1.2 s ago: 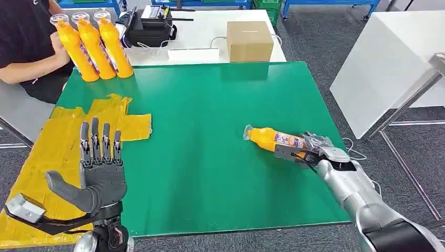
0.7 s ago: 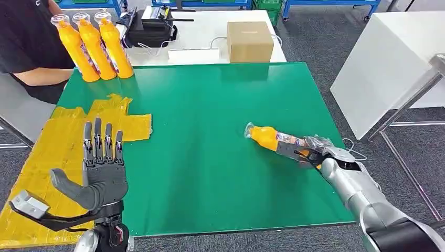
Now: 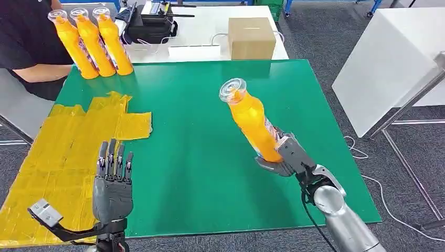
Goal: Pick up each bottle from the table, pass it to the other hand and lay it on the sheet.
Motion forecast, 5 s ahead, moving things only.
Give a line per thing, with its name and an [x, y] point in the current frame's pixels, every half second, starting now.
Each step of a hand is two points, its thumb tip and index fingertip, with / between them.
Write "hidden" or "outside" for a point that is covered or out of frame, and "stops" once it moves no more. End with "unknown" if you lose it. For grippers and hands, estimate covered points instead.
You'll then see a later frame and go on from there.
orange juice bottle: [254, 126] [200, 135] [158, 158] [148, 170] [144, 180] [145, 186] [133, 171] [111, 149] [107, 149] [107, 156] [99, 164]
left robot hand: [99, 180]/[104, 143] [136, 183]/[120, 142] [148, 181]/[122, 139] [150, 185]/[125, 147] [152, 191]/[129, 157] [153, 192]/[131, 161] [141, 181]/[127, 148] [126, 163]/[129, 132] [123, 162]/[134, 133] [120, 168]/[132, 136] [115, 174]/[124, 136]
right robot hand: [257, 159]/[270, 130] [212, 171]/[218, 134] [182, 192]/[183, 153] [176, 203]/[173, 164] [174, 212]/[169, 172] [176, 218]/[170, 171] [192, 212]/[188, 159] [215, 198]/[205, 152] [219, 193]/[203, 152] [217, 192]/[200, 152] [215, 191]/[198, 152]

